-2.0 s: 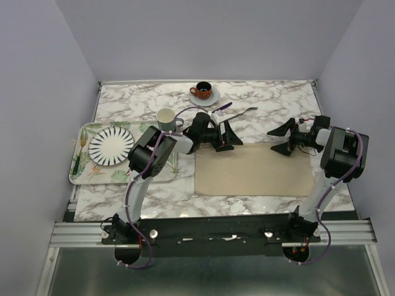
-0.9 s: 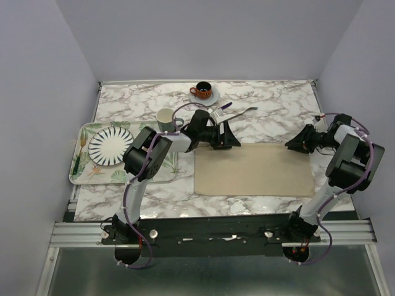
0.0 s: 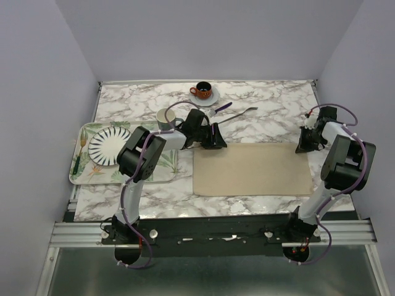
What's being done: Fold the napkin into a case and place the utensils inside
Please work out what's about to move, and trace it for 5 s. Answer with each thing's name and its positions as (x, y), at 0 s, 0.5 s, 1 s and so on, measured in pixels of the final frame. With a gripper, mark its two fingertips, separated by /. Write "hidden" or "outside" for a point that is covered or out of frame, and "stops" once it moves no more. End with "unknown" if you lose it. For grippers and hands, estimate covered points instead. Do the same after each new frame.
robot's left gripper: (220, 146)/(226, 145) (208, 145)/(213, 146) (201, 145)/(202, 145) (202, 146)/(202, 146) (202, 139)/(202, 139) (197, 143)/(197, 143) (196, 132)/(204, 137) (184, 154)/(195, 157) (171, 150)/(182, 149) (143, 141)/(153, 135) (137, 140)/(147, 133)
robot's right gripper: (297, 152)/(297, 152) (301, 153)/(301, 153) (302, 153)/(302, 153) (295, 143)/(295, 143) (288, 141)/(288, 141) (289, 145)/(289, 145) (293, 129)/(298, 128) (276, 148)/(284, 146) (246, 154)/(256, 148) (186, 153)/(194, 148) (189, 160)/(197, 156)

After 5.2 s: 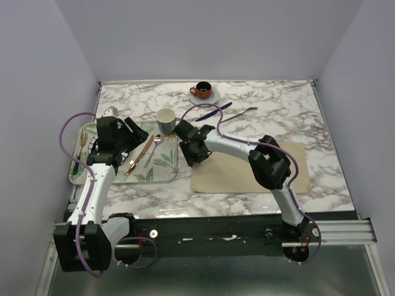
beige cloth napkin: (250, 166) (247, 166) (247, 165) (256, 165) (258, 167) (248, 165) (250, 159) (256, 162) stops
robot's left gripper: (137, 140)/(147, 133) (136, 140)/(146, 133) (137, 140)/(147, 133) (139, 139)/(149, 133) (141, 140)/(151, 134) (140, 137)/(150, 132) (141, 138)/(151, 133) (142, 138)/(153, 133) (143, 138)/(154, 134) (174, 138)/(183, 143) (218, 160)/(219, 162)
robot's right gripper: (191, 165)/(199, 161) (195, 164)/(195, 164) (198, 144)/(198, 144) (252, 161)/(252, 161) (254, 166)/(254, 166) (237, 157)/(237, 157) (247, 146)/(247, 146) (265, 150)/(265, 150) (267, 152)/(270, 152) (272, 139)/(283, 137) (269, 151)/(275, 151)

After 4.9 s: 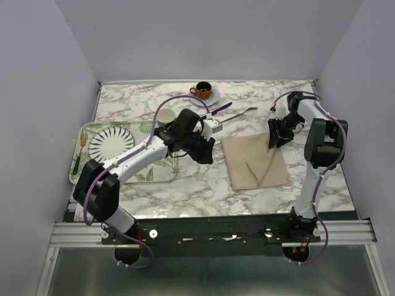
beige cloth napkin: (256, 162) (251, 166) (246, 168) (241, 162) (243, 164) (243, 166) (244, 168) stops
robot's left gripper: (210, 159)/(213, 162) (240, 172)/(240, 172) (219, 161)/(219, 161) (214, 145)/(218, 152) (220, 150)/(226, 156) (226, 155)/(232, 161) (230, 161)/(236, 166) (230, 161)/(235, 166) (235, 165)/(239, 170) (240, 175)/(241, 178) (229, 182)/(229, 189)
robot's right gripper: (269, 147)/(277, 147) (268, 160)/(273, 161) (271, 152)/(279, 152) (267, 141)/(274, 142) (267, 159)/(271, 160) (272, 151)/(279, 152) (271, 156)/(280, 157) (275, 159)/(279, 159) stops

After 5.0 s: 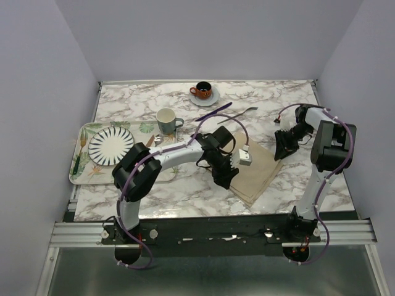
beige cloth napkin: (246, 169) (241, 165) (240, 164) (240, 164) (239, 164) (238, 164) (238, 164) (238, 164) (238, 165) (239, 165) (242, 165)
robot's left gripper: (229, 181)/(229, 189) (215, 157)/(217, 162) (229, 157)/(233, 165) (251, 168)/(255, 177) (252, 173)/(256, 182) (253, 178)/(255, 183) (254, 180)/(254, 180) (259, 178)/(259, 178) (254, 184)/(254, 184) (255, 184)/(255, 184) (264, 179)/(264, 179)
robot's right gripper: (276, 160)/(278, 160) (274, 161)/(278, 162) (278, 163)/(280, 164) (276, 169)/(277, 169) (276, 171)/(276, 171) (276, 172)/(276, 172) (276, 172)/(276, 172) (275, 172)/(275, 172) (276, 172)/(276, 172) (280, 169)/(280, 169) (280, 170)/(280, 170)

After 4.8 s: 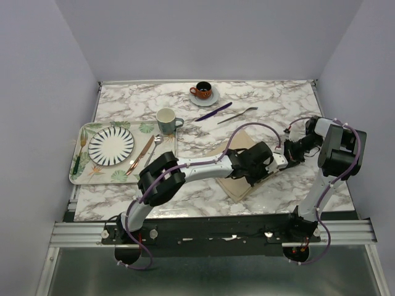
robot's left gripper: (260, 182)/(260, 182) (261, 181)/(261, 181) (258, 181)/(258, 181) (254, 173)/(259, 180) (222, 169)/(227, 175) (200, 154)/(209, 158) (199, 167)/(207, 165) (204, 163)/(210, 160) (205, 164)/(212, 160) stops
robot's right gripper: (280, 169)/(280, 169) (280, 169)/(281, 169) (283, 162)/(285, 163) (280, 164)/(284, 165) (280, 166)/(280, 166) (280, 164)/(280, 164) (278, 162)/(284, 164) (260, 160)/(264, 156) (238, 183)/(244, 166) (231, 192)/(238, 173) (232, 197)/(238, 178)

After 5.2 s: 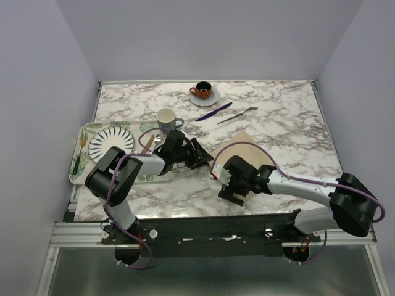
robot's left gripper: (208, 163)/(213, 158) (211, 164)/(215, 160) (213, 163)/(213, 163) (211, 162)/(211, 162) (210, 161)/(210, 161) (208, 161)/(208, 161) (205, 162)/(211, 158) (215, 144)/(217, 144) (218, 160)/(219, 160) (213, 161)/(216, 160) (224, 158)/(228, 158)
robot's right gripper: (233, 198)/(239, 179) (233, 199)/(239, 179) (233, 199)/(238, 179) (233, 199)/(239, 179) (233, 199)/(239, 179) (233, 199)/(239, 179) (230, 194)/(236, 174) (241, 149)/(253, 138) (251, 153)/(258, 156) (263, 160)/(268, 162) (255, 163)/(258, 166)

